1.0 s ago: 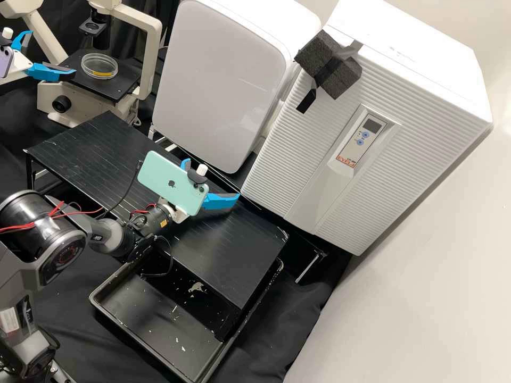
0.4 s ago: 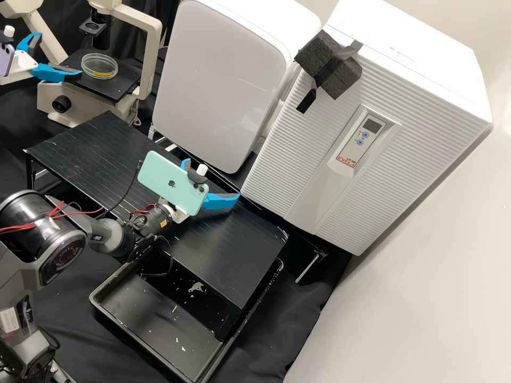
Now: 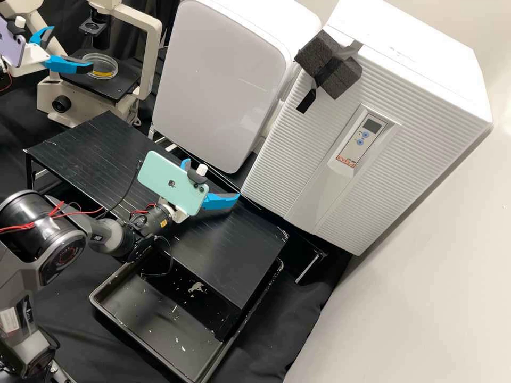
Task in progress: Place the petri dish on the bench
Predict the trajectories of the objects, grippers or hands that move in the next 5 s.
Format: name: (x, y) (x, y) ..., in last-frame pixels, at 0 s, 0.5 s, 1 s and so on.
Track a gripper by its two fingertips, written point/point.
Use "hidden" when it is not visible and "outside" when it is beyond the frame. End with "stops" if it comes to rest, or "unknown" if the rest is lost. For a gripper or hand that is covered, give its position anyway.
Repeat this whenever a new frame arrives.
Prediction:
clear petri dish: (100, 66) (100, 66) (100, 66) (100, 66) (100, 65) (100, 65) (101, 65) (102, 67) (106, 76) (111, 85) (117, 101)
left gripper: (93, 65)/(54, 27) (103, 75)/(66, 40) (110, 77)/(73, 43) (114, 76)/(76, 43) (117, 75)/(78, 42) (117, 73)/(87, 46) (117, 72)/(91, 48) (118, 75)/(94, 50) (121, 85)/(101, 59) (124, 94)/(108, 67) (128, 111)/(118, 82)

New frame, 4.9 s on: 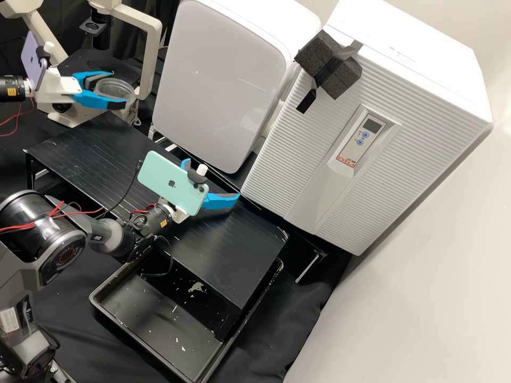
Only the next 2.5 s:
clear petri dish: (114, 93) (130, 134) (140, 169) (144, 184) stops
left gripper: (126, 102)/(113, 74) (134, 148)/(136, 114) (140, 186)/(151, 148) (145, 199)/(157, 162) (143, 200)/(157, 160) (121, 176)/(138, 131)

